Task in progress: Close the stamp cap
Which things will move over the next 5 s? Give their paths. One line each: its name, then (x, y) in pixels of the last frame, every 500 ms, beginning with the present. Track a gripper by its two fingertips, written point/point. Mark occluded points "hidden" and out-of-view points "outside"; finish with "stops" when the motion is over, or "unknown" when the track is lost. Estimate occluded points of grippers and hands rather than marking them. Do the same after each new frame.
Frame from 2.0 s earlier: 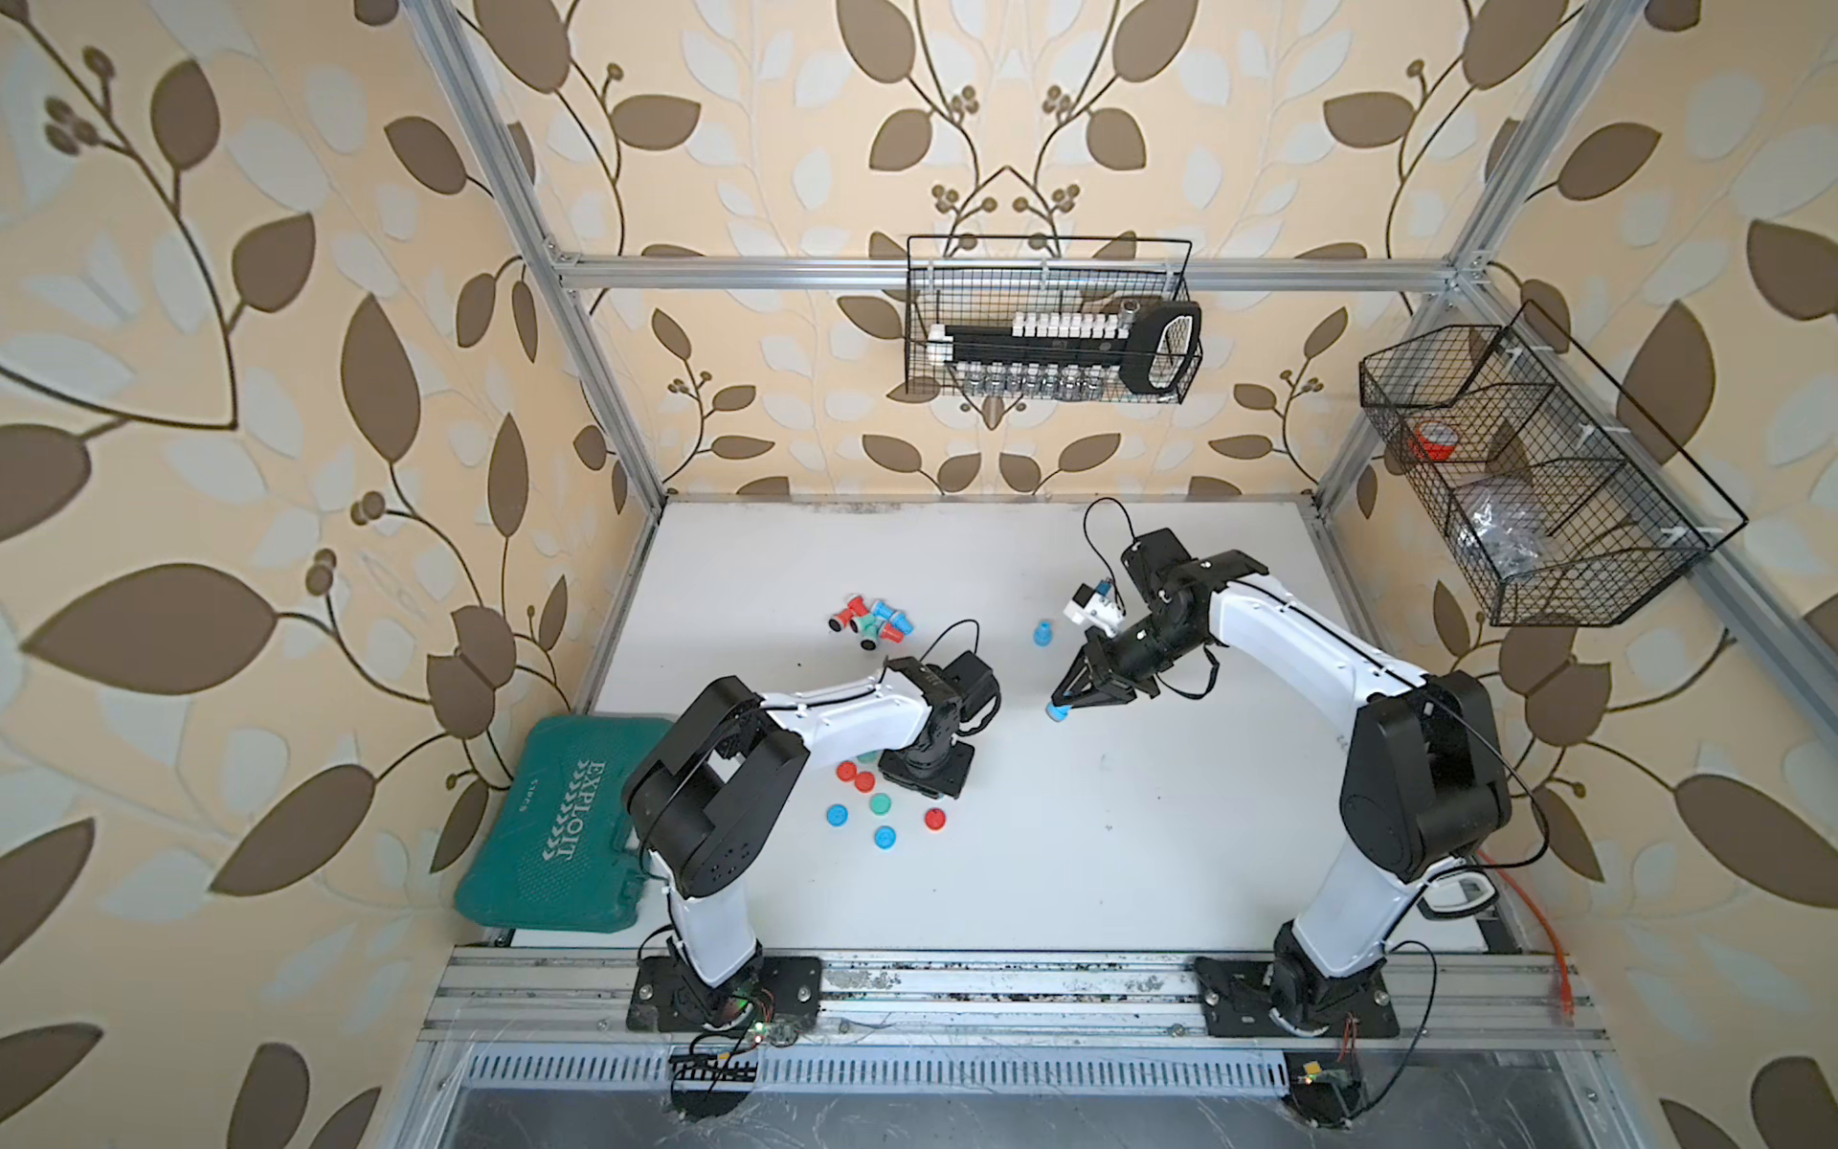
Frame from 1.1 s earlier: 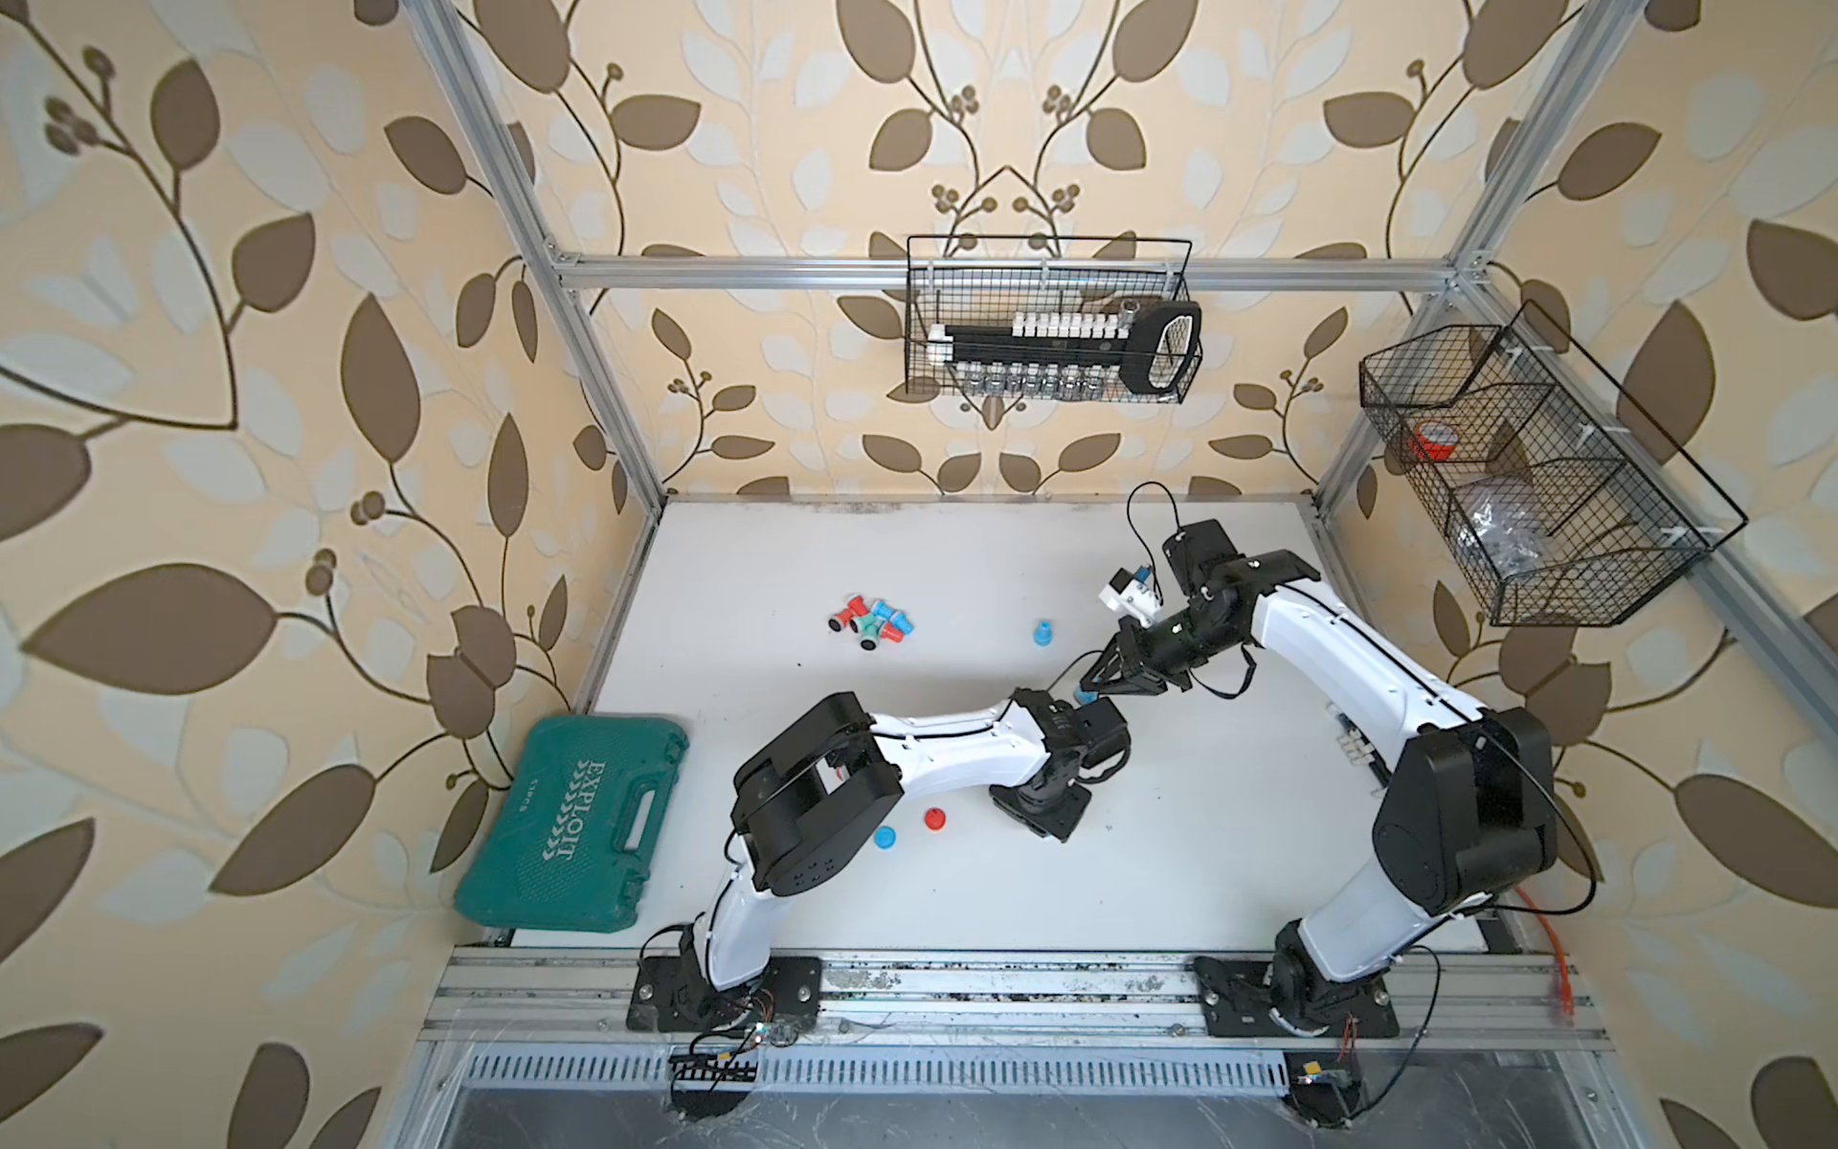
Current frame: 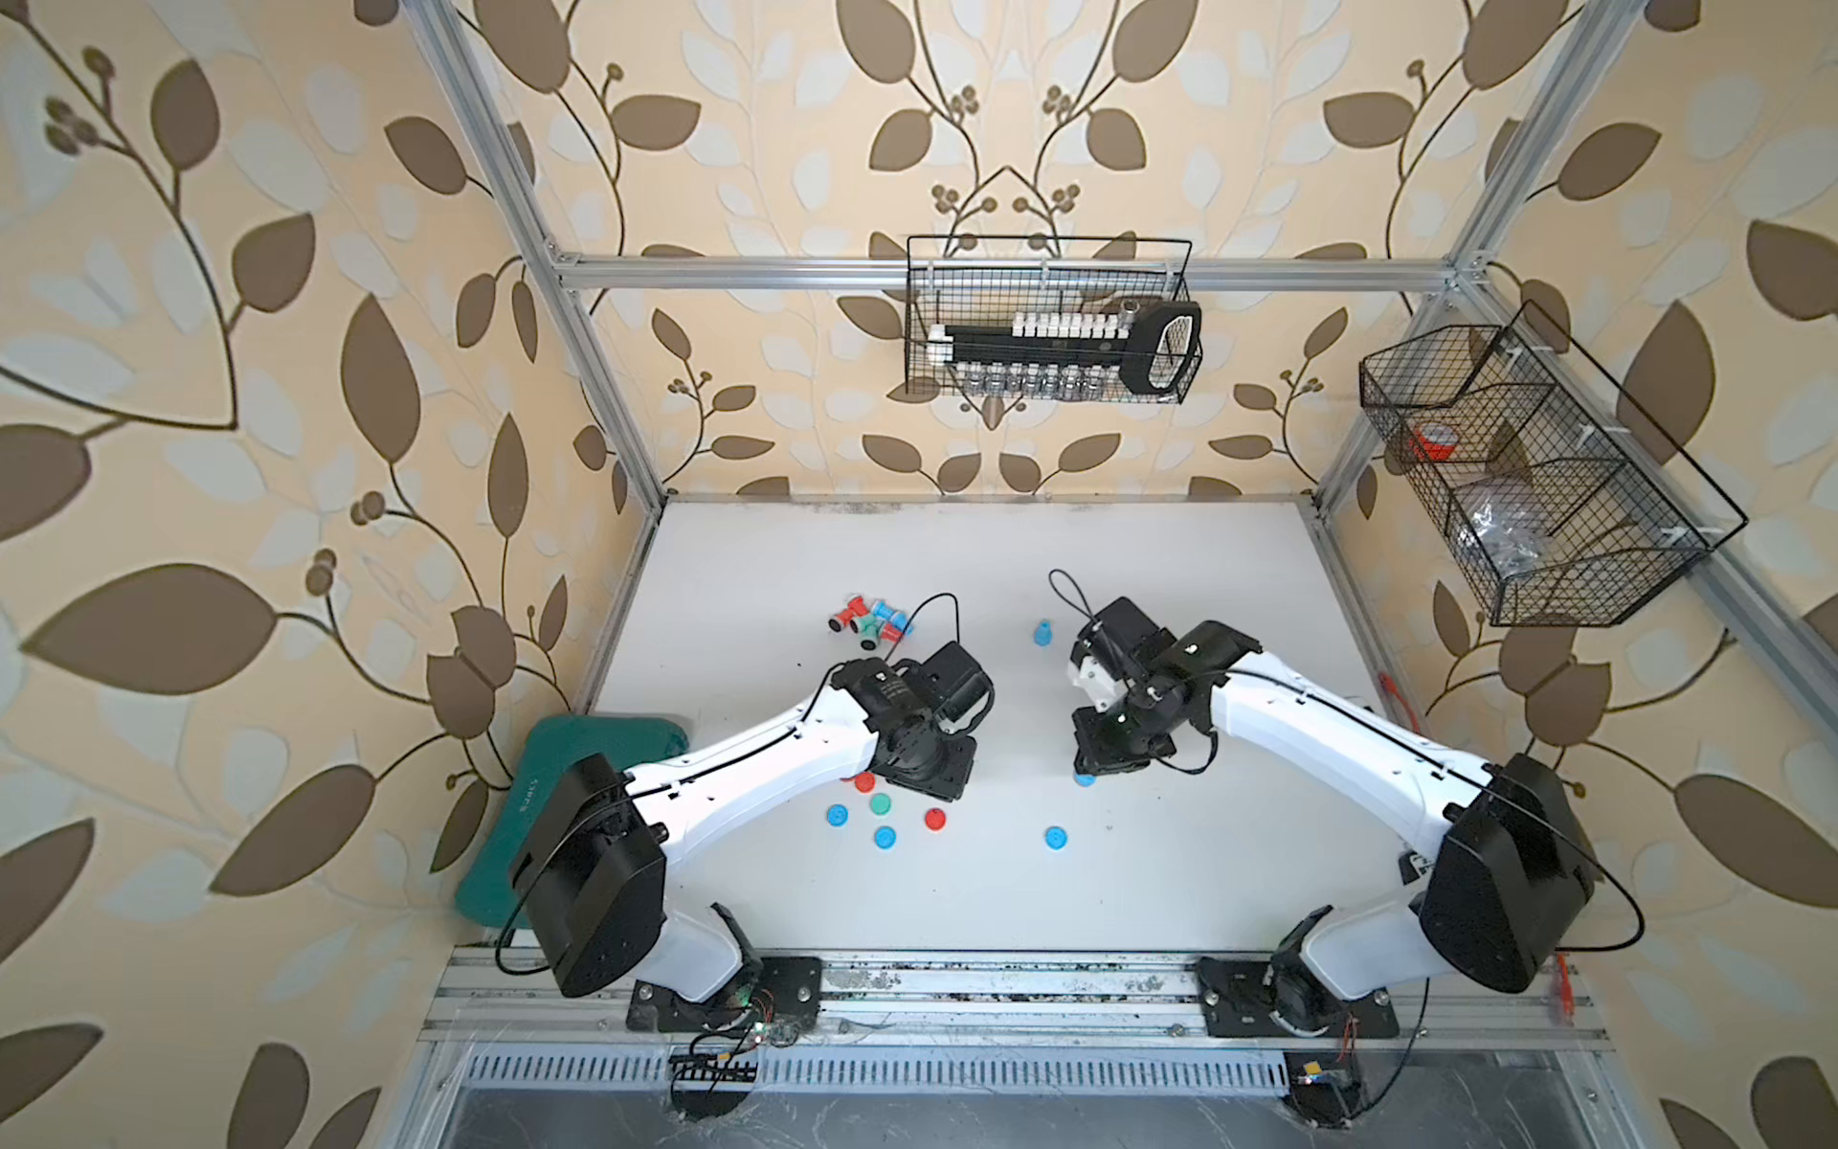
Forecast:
robot's right gripper: (1083, 766)/(1090, 765) (1069, 801)/(1076, 799) (1049, 810)/(1056, 809) (1054, 827)/(1061, 826) stops

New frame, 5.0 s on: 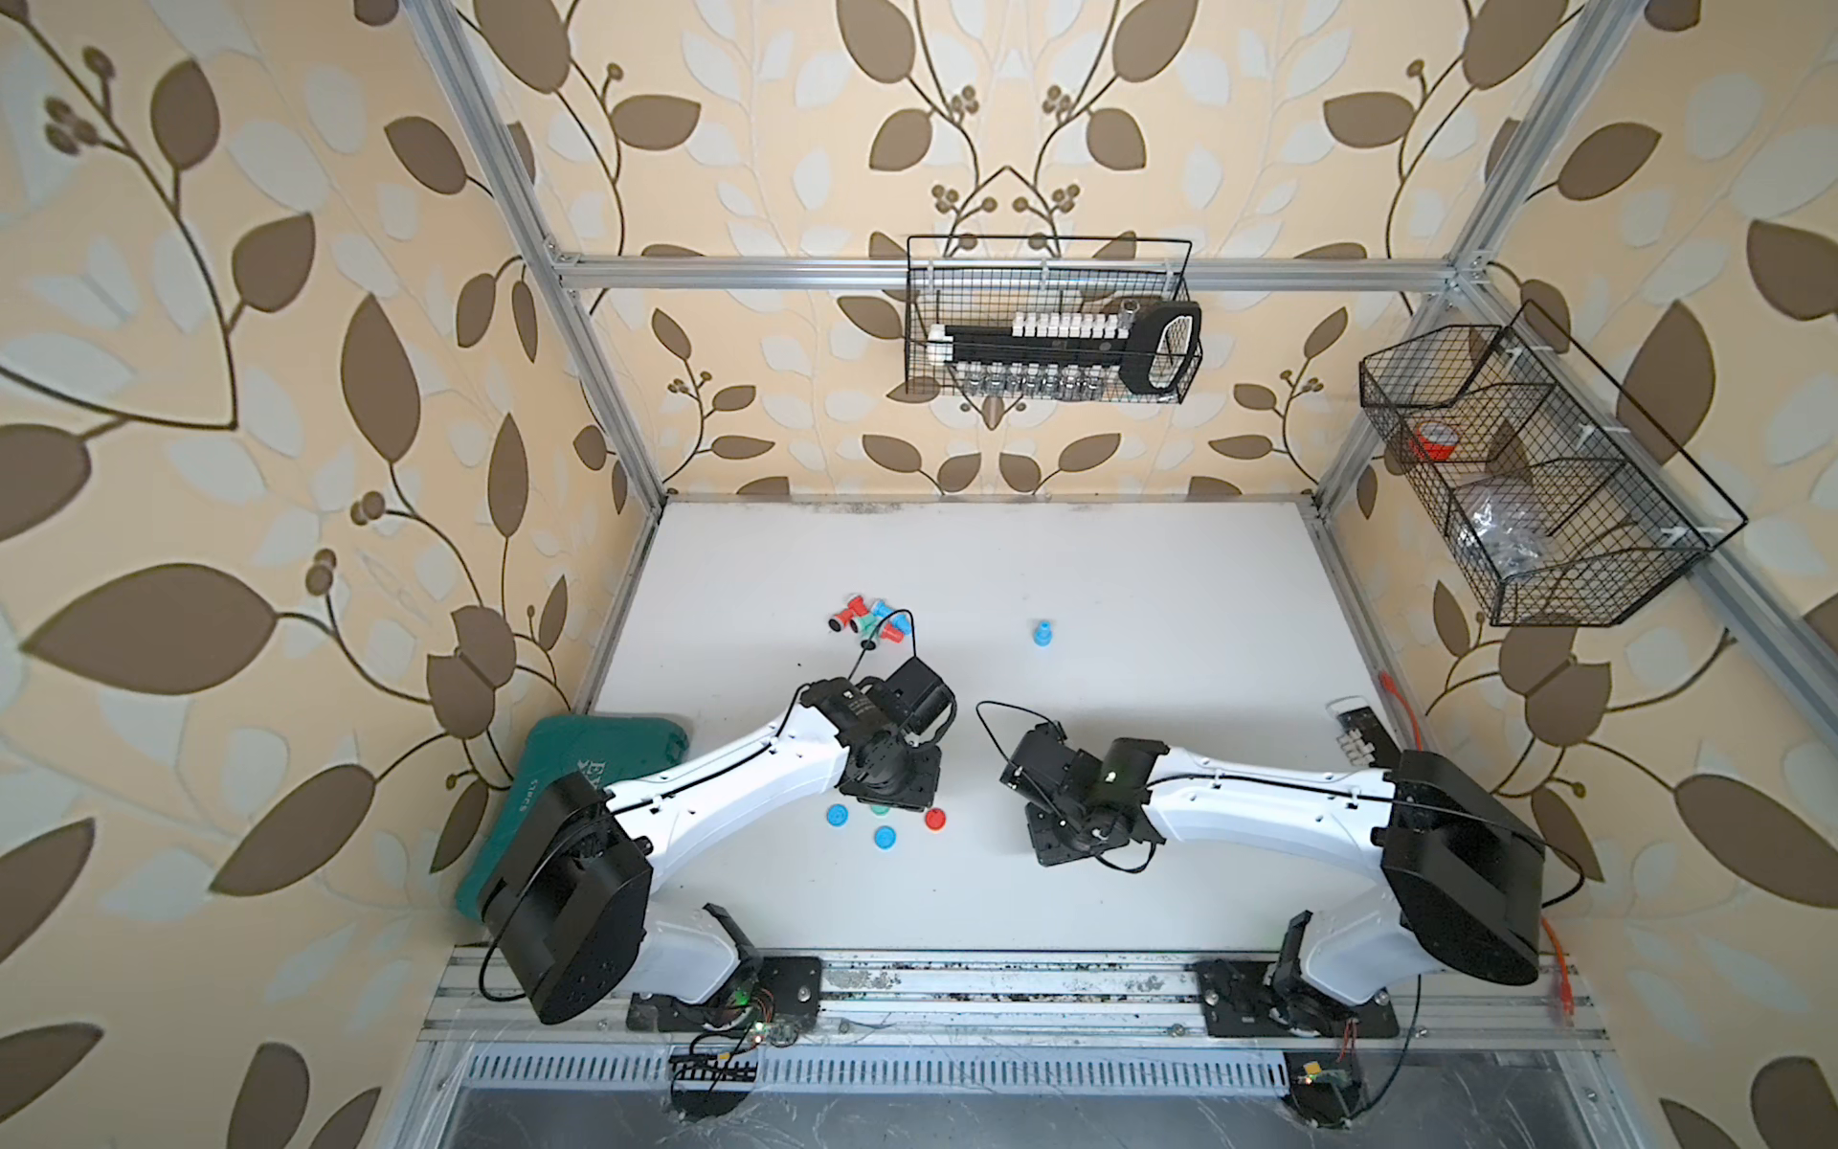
robot's left gripper: (897, 789)/(922, 793) (897, 789)/(922, 793) (897, 789)/(922, 793) (895, 788)/(920, 792) (881, 775)/(906, 777) (855, 749)/(881, 747) (848, 732)/(875, 730) (850, 604)/(885, 595) (866, 604)/(897, 598) (883, 621)/(910, 617) (878, 626)/(903, 624)
robot's right gripper: (1054, 838)/(1061, 837) (1051, 838)/(1059, 836) (1048, 837)/(1055, 836) (1043, 793)/(1050, 792) (1098, 659)/(1105, 659) (1086, 616)/(1093, 617) (1070, 614)/(1097, 615) (1075, 567)/(1120, 568) (1087, 599)/(1132, 602) (1086, 605)/(1130, 609) (1089, 617)/(1133, 621)

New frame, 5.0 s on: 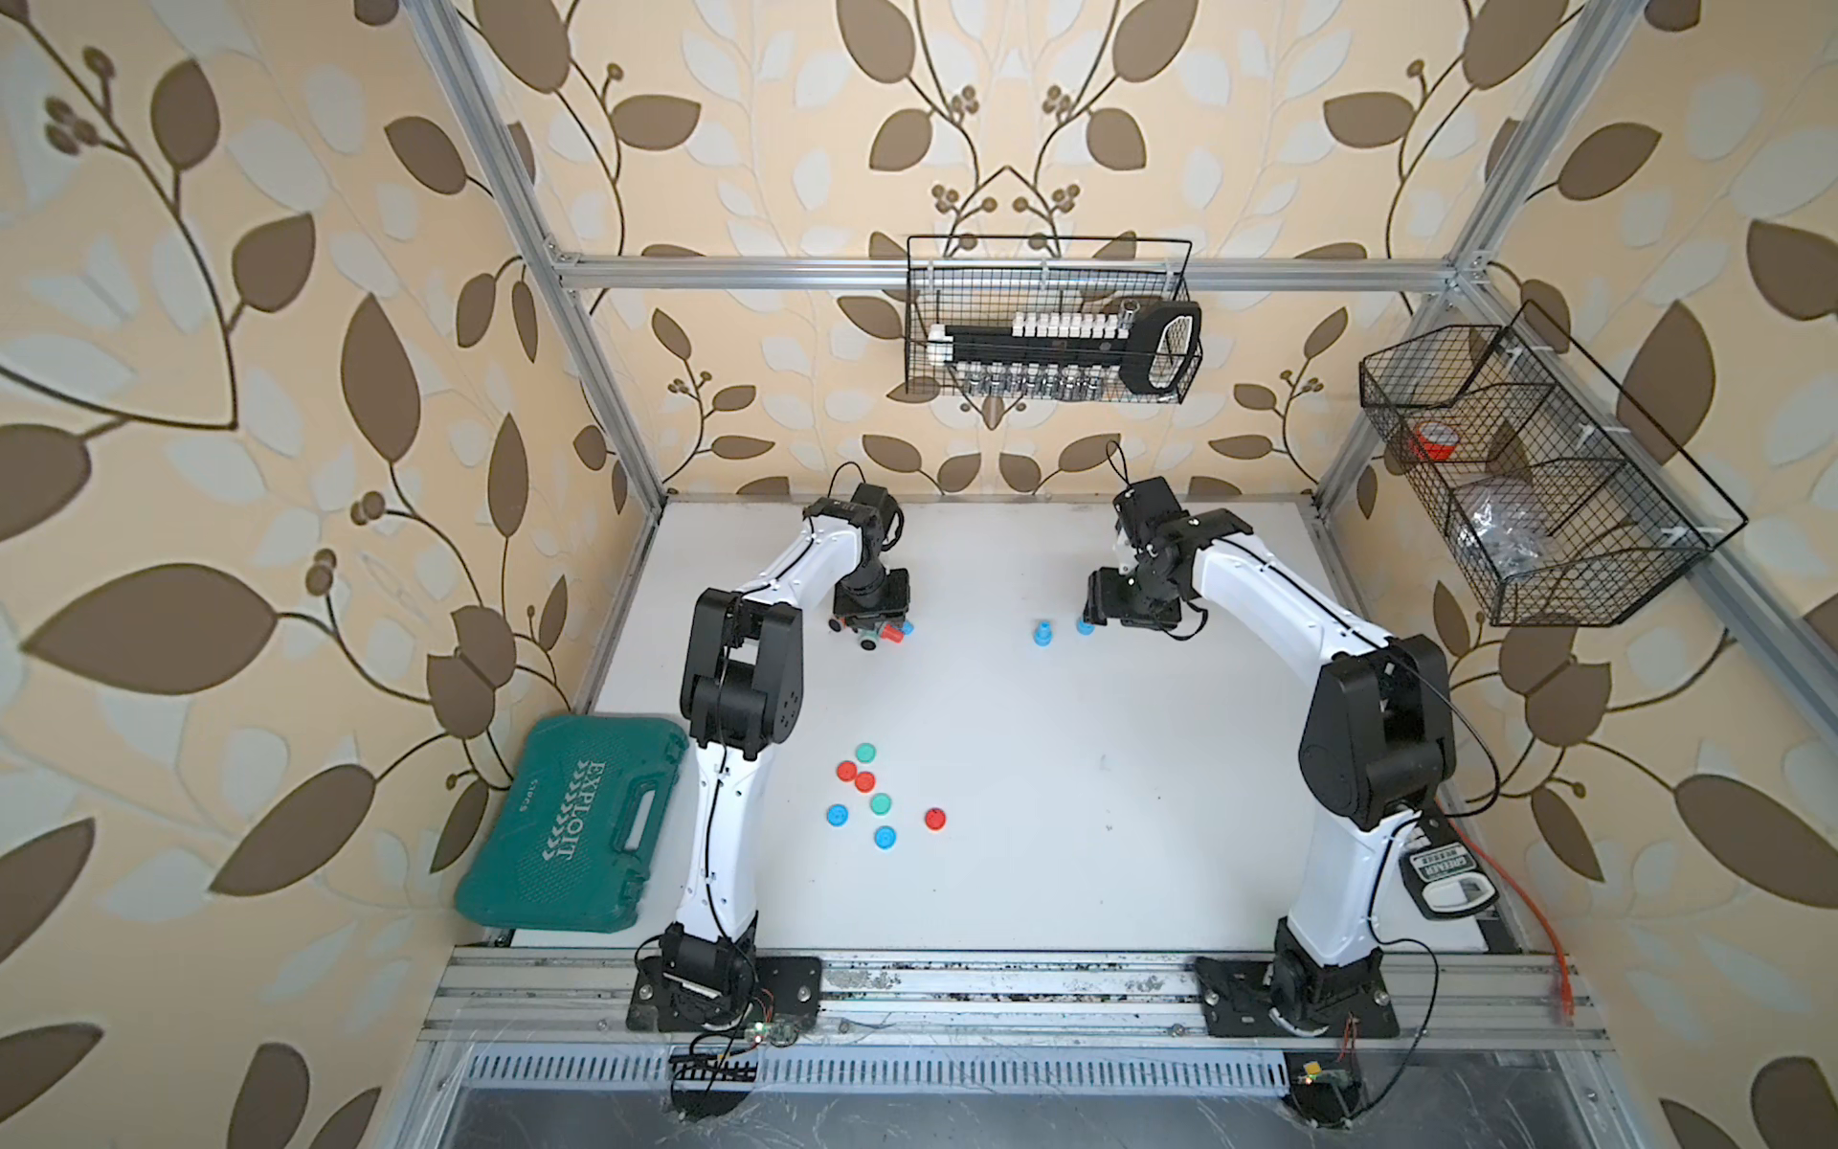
red stamp: (890, 632) (885, 635) (889, 637) (894, 633) (897, 638) (898, 640) (897, 645) (899, 650) (903, 655) (924, 671) (945, 686)
robot's left gripper: (878, 626)/(903, 624) (877, 632)/(898, 630) (881, 629)/(895, 629) (886, 628)/(896, 628) (891, 654)/(901, 654) (887, 643)/(903, 642) (887, 638)/(905, 638) (891, 645)/(908, 645) (889, 646)/(905, 646) (896, 660)/(912, 661) (886, 674)/(923, 672)

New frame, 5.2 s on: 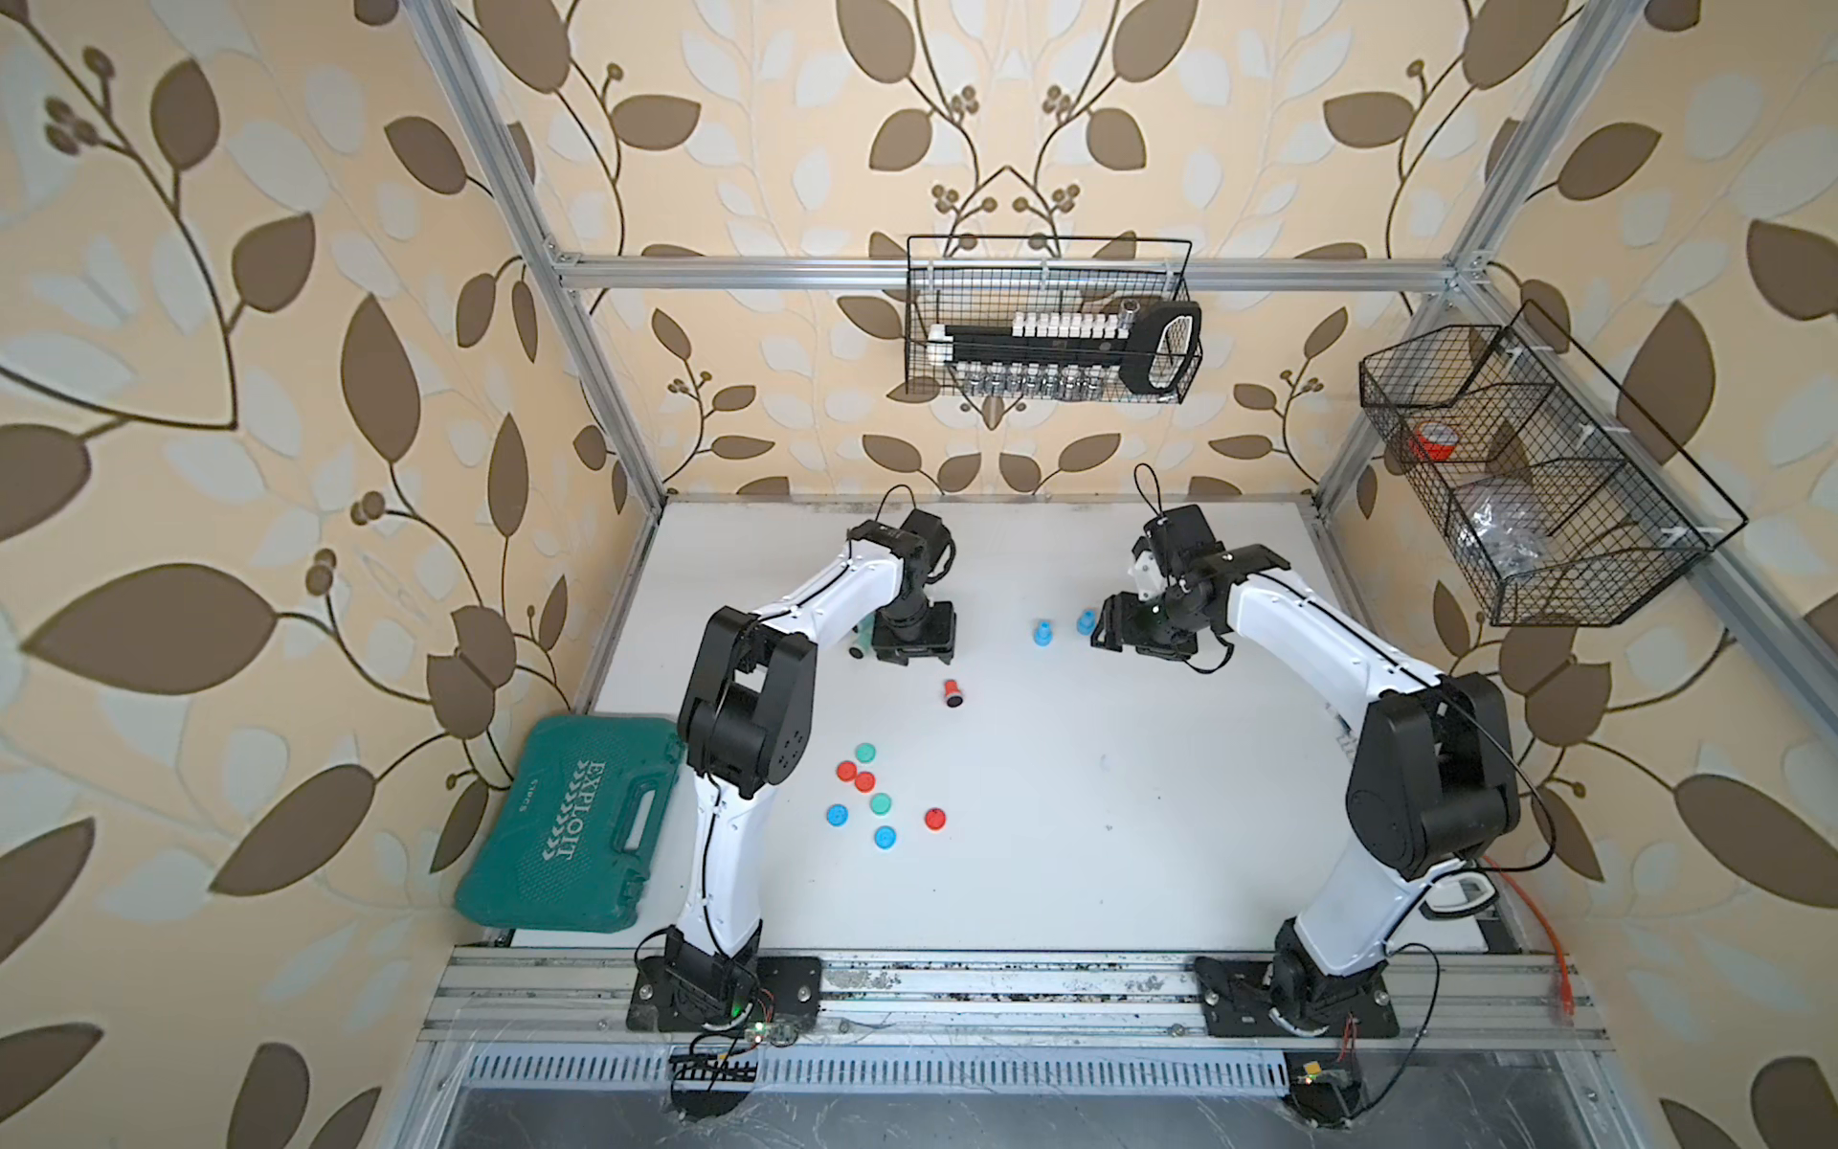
red stamp: (954, 692) (972, 683) (983, 669) (985, 658) (985, 664) hidden hidden (1005, 689) (1006, 687) (1032, 695) (1064, 722)
robot's left gripper: (911, 663)/(949, 662) (941, 682)/(980, 684) (957, 656)/(996, 654) (972, 654)/(1009, 652) (971, 663)/(1002, 662) (995, 707)/(1021, 710) (1025, 759)/(1052, 765) (958, 633)/(985, 635) (968, 674)/(992, 677) (993, 696)/(1016, 701) (994, 695)/(1019, 698)
robot's right gripper: (1097, 642)/(1138, 648) (1106, 642)/(1146, 650) (1105, 639)/(1146, 647) (1108, 636)/(1148, 645) (1108, 637)/(1148, 645) (1109, 641)/(1150, 649) (1129, 646)/(1170, 656) (1134, 656)/(1175, 666) stops

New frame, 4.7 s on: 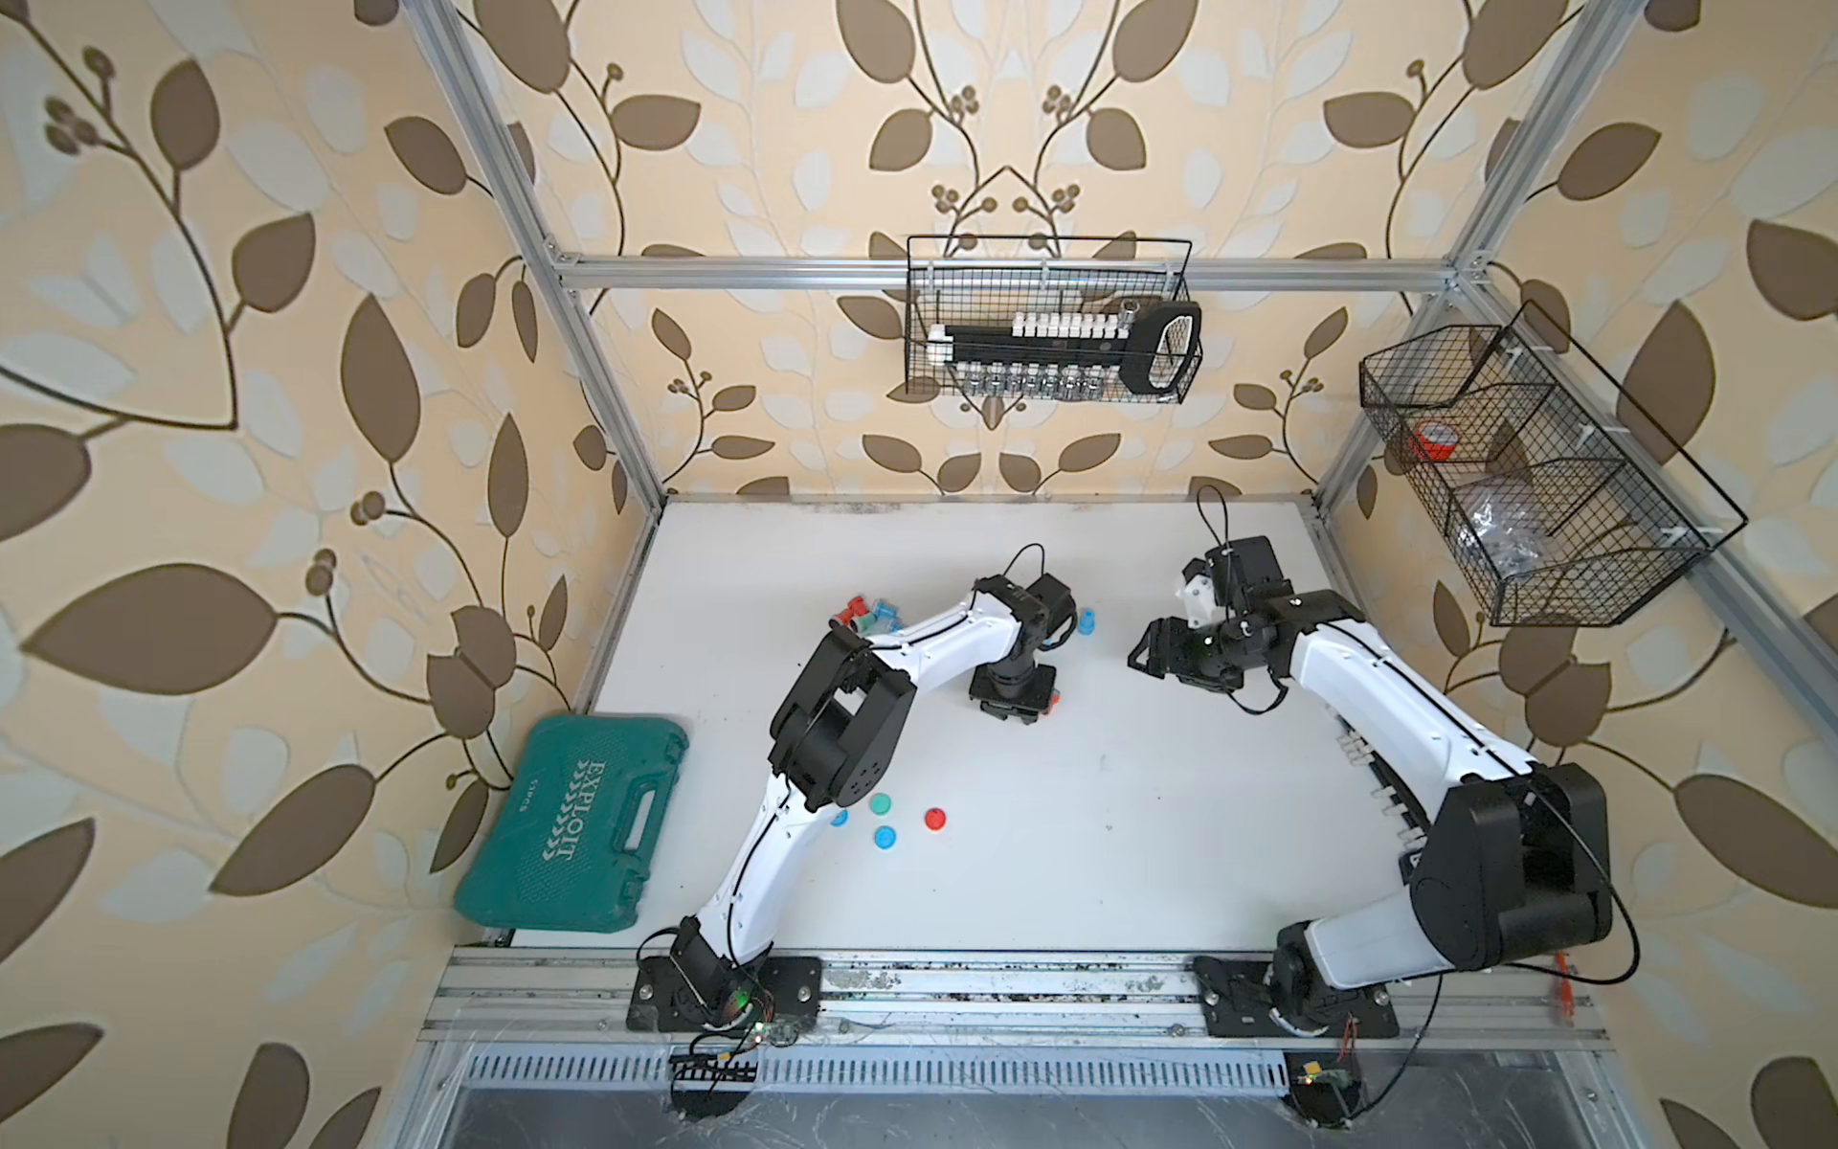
red stamp: (1048, 701) (1074, 735) (1054, 776) (1002, 770) (998, 743) (999, 738) (995, 738) (994, 734) (995, 728) stops
robot's left gripper: (1006, 714)/(1027, 718) (999, 667)/(1029, 672) (964, 744)/(995, 743) (963, 749)/(999, 745) (982, 741)/(1014, 741) (985, 738)/(1014, 740) (988, 737)/(1007, 738) (988, 736)/(1004, 736) (989, 711)/(1003, 700) (999, 715)/(1009, 700) (998, 727)/(1008, 712)
robot's right gripper: (1134, 662)/(1174, 672) (1134, 679)/(1176, 689) (1133, 681)/(1173, 691) (1121, 682)/(1160, 691) (1120, 685)/(1160, 694) (1121, 688)/(1160, 697) (1121, 687)/(1160, 696) (1118, 682)/(1157, 691) (1076, 724)/(1110, 730) (1029, 734)/(1063, 737) (1012, 716)/(1042, 719)

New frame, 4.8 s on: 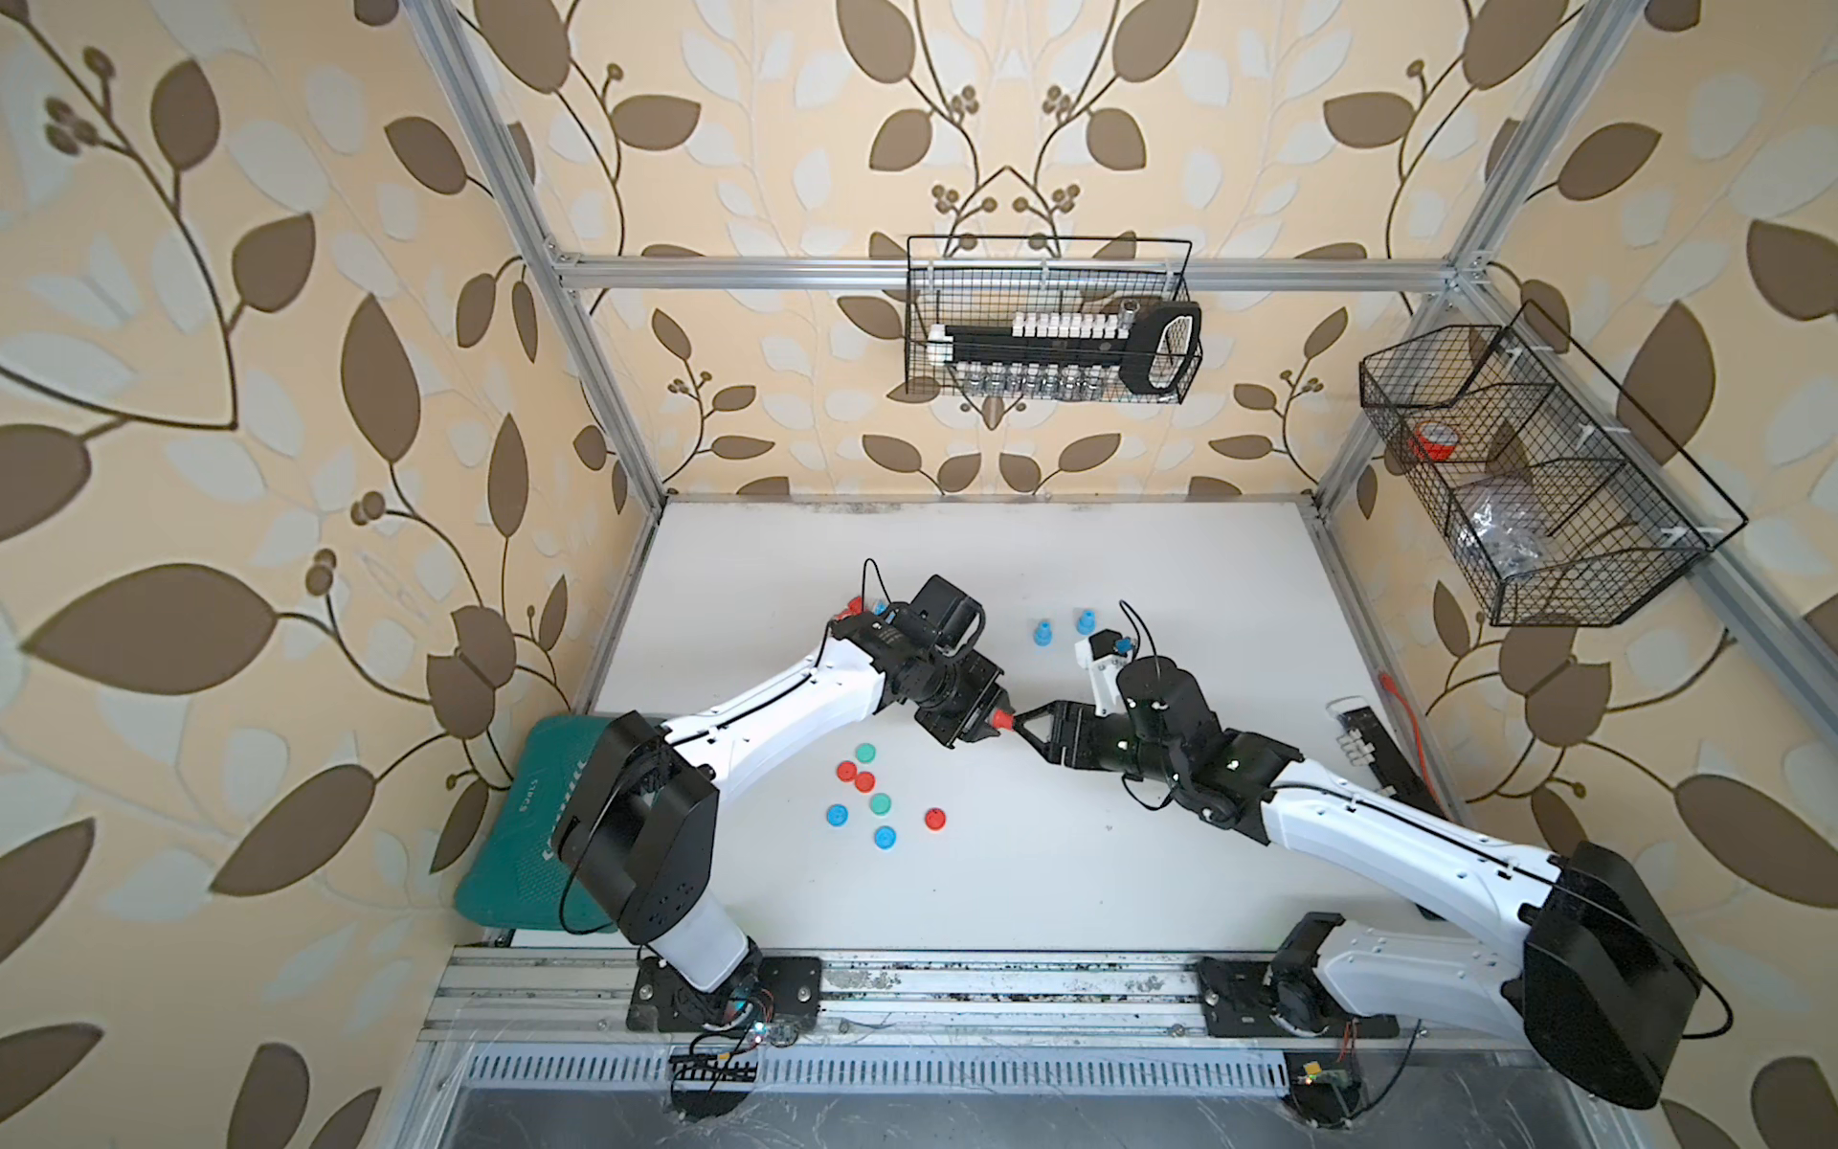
red stamp: (997, 718) (1003, 718) (1010, 718) (1014, 718) (1014, 718) (1014, 718) (1030, 719) (1046, 721) (1071, 726) stops
robot's left gripper: (999, 726)/(1009, 711) (1003, 726)/(1013, 710) (1008, 724)/(1017, 707) (1009, 722)/(1018, 705) (1010, 722)/(1019, 705) (1008, 723)/(1018, 706) (1004, 730)/(1021, 701) (960, 732)/(986, 702) (936, 780)/(954, 768) (932, 811)/(949, 802) (938, 819)/(953, 812)
robot's right gripper: (1019, 724)/(1051, 728) (1005, 718)/(1032, 720) (1004, 718)/(1026, 721) (1006, 718)/(1020, 720) (1007, 718)/(1019, 719) (1009, 719)/(1014, 719) (1010, 722)/(1015, 723) (1040, 727)/(1046, 727) (1072, 733)/(1078, 732) stops

